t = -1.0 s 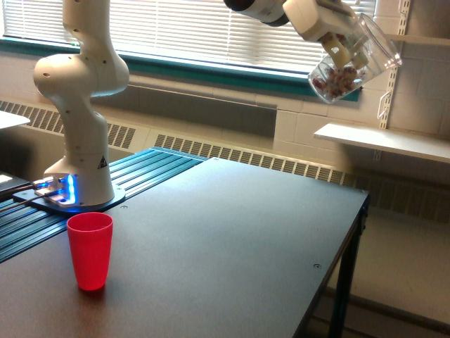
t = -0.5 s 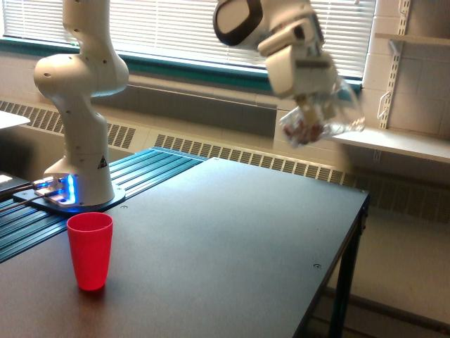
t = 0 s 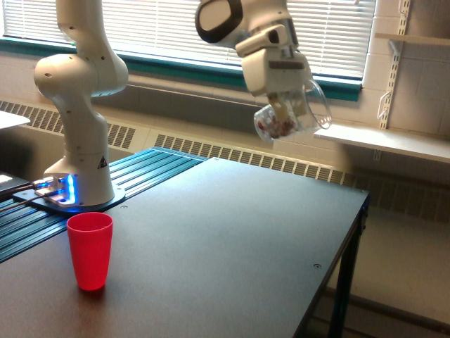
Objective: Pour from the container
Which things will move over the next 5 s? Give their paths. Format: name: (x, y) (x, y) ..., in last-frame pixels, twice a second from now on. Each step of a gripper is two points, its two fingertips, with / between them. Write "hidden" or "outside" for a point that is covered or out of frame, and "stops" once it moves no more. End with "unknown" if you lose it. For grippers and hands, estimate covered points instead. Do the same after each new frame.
clear plastic cup: (293, 113) (257, 120) (219, 126) (179, 130) (150, 117) (131, 126) (111, 134) (89, 143) (91, 161) (96, 166) (88, 168)
red and white candies: (276, 127) (240, 132) (201, 135) (165, 136) (136, 123) (121, 130) (104, 136) (85, 143) (88, 159) (92, 163) (87, 164)
gripper: (291, 114)/(293, 114) (259, 120)/(261, 119) (220, 128)/(222, 128) (179, 130)/(181, 131) (148, 117)/(151, 118) (125, 126)/(128, 127) (109, 132)/(113, 132) (83, 138)/(87, 138) (85, 158)/(90, 158) (93, 159)/(97, 159) (85, 162)/(89, 162)

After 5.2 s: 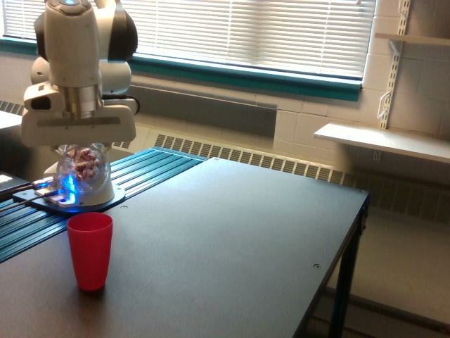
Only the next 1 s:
red and white candies: (85, 164) (86, 171) (89, 192)

